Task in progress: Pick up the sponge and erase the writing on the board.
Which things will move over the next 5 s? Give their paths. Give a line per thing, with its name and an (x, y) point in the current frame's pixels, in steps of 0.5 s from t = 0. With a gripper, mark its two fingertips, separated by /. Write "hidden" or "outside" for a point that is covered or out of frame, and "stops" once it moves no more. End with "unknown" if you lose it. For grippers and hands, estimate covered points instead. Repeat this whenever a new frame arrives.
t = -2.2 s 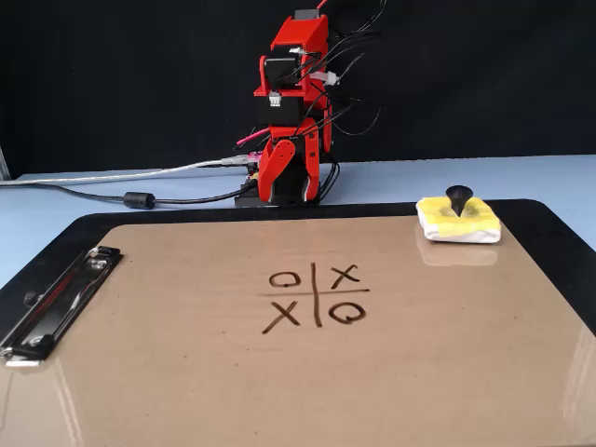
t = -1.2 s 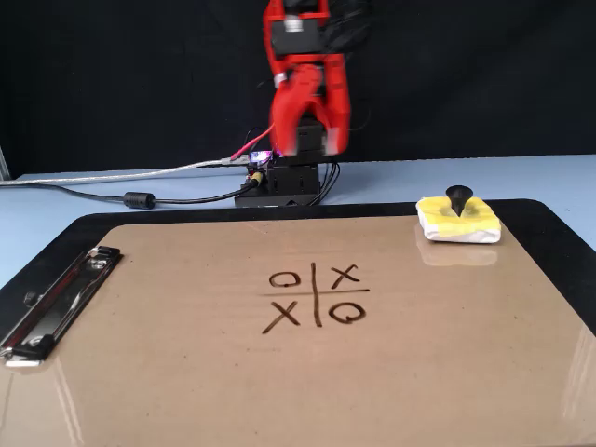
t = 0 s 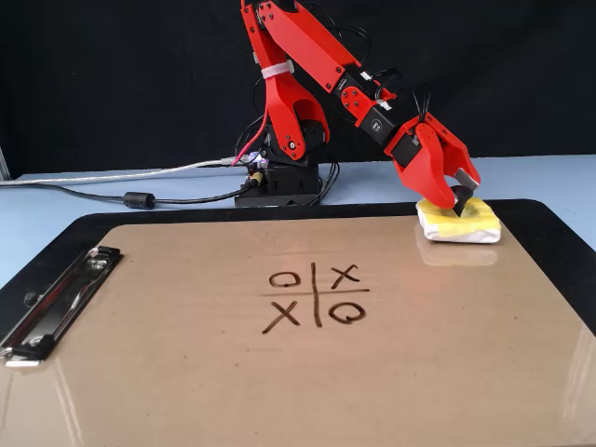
yellow and white sponge with black knob: (458, 218) (458, 218) (450, 203) (395, 236) (339, 270) (292, 291) (279, 266) (272, 251) (285, 248) (291, 264) (311, 282)
red robot gripper: (452, 207)/(476, 187) (457, 220)/(477, 202) (448, 199)/(466, 189) (385, 234)/(410, 227) (323, 268)/(354, 265) (270, 290)/(306, 291) (258, 265)/(290, 267) (253, 250)/(283, 253) (267, 249)/(298, 250) (272, 265)/(304, 266) (293, 284)/(326, 283)

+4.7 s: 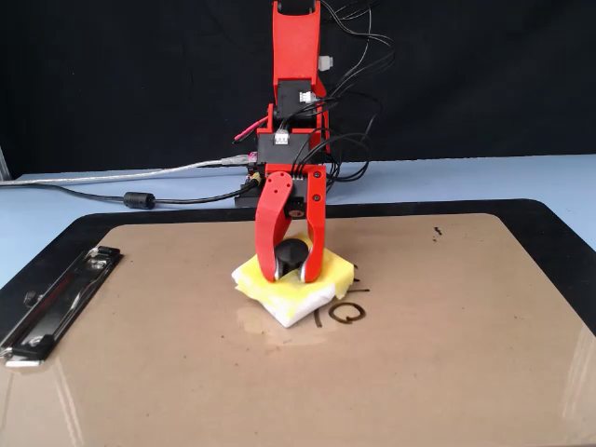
yellow and white sponge with black knob: (293, 280) (323, 284) (327, 256) (315, 232) (305, 237) (304, 280) (317, 269) (326, 248) (357, 262) (387, 277) (366, 287)
red robot gripper: (273, 281)/(306, 282) (306, 286)/(340, 284) (313, 259)/(343, 256) (300, 235)/(328, 233) (287, 240)/(315, 239) (283, 283)/(317, 281) (299, 274)/(332, 272) (313, 253)/(342, 251) (350, 275)/(376, 270) (386, 296)/(411, 289) (361, 306)/(385, 301)

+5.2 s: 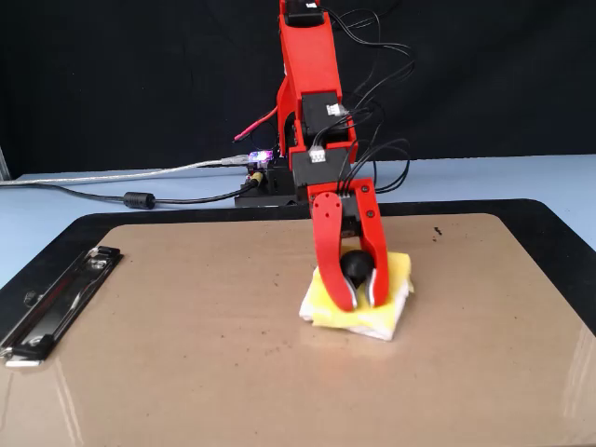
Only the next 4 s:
yellow and white sponge with black knob: (358, 291) (326, 236) (330, 247) (362, 244) (435, 194) (467, 213) (466, 220) stops
red robot gripper: (351, 310)/(375, 305) (319, 249)/(339, 246) (323, 262)/(344, 258) (361, 257)/(383, 252) (448, 202)/(467, 192) (489, 220)/(506, 206) (445, 220)/(468, 207) (373, 208)/(403, 202) (301, 197)/(339, 196)

